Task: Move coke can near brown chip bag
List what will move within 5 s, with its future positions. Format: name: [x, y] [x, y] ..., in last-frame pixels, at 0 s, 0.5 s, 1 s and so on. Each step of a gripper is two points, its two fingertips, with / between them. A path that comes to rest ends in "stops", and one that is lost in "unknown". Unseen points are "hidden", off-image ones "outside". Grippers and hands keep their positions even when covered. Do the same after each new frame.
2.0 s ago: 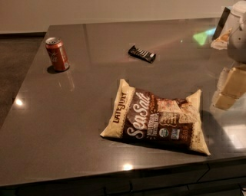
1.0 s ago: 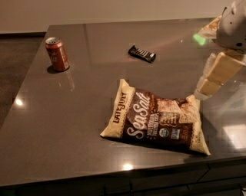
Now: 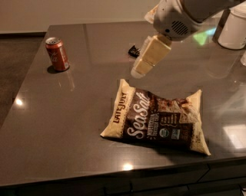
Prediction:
robot gripper: [135, 75]/[145, 17] [111, 76]/[123, 18] [91, 78]/[106, 21] [77, 78]/[93, 24] [67, 76]/[82, 25] [62, 73]/[78, 25] [61, 72]/[78, 25] [59, 70]/[77, 24] [55, 67]/[75, 24] [48, 64]/[69, 25] [42, 63]/[65, 26]

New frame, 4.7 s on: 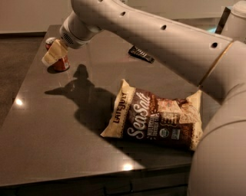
red coke can: [57, 54] [57, 54] [57, 54] [57, 54] [57, 54] [61, 53] [65, 52] [75, 55] [86, 62] [95, 69] [100, 75]
robot gripper: [45, 63]/[67, 25] [41, 63]/[63, 27] [38, 62]/[61, 28] [39, 59]/[59, 31] [47, 54]/[56, 41] [50, 51]/[60, 39] [54, 51]/[64, 38] [62, 55]/[73, 41] [73, 62]/[85, 48] [83, 69]/[96, 55] [88, 75]/[101, 61]

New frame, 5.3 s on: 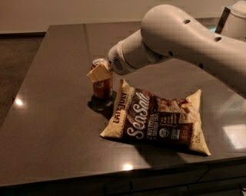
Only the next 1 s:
robot gripper: [90, 78]/[103, 65] [90, 81]/[106, 62] [84, 88]/[112, 52]

